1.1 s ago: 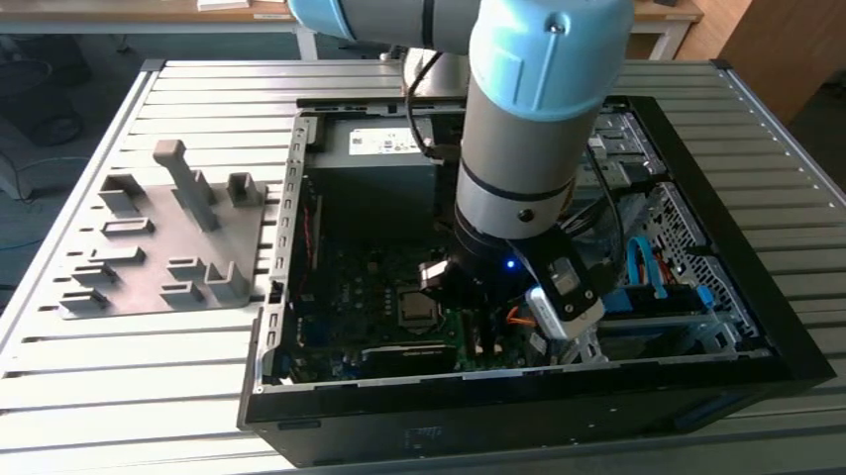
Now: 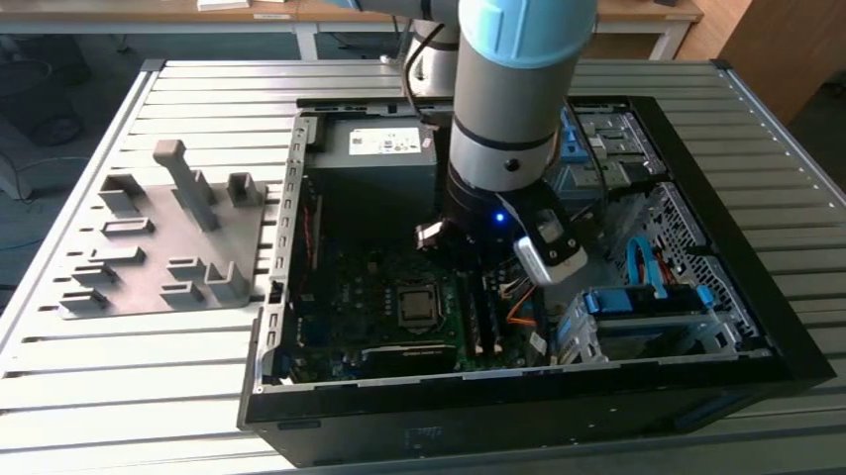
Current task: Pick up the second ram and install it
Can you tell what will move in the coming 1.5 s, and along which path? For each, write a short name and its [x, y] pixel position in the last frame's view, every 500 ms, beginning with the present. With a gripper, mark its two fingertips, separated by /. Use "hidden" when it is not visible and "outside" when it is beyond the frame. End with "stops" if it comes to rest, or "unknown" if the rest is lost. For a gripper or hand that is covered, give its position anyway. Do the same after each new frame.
gripper: [472, 284]/[472, 284] [473, 276]/[473, 276] [475, 265]/[475, 265] [477, 259]/[477, 259]

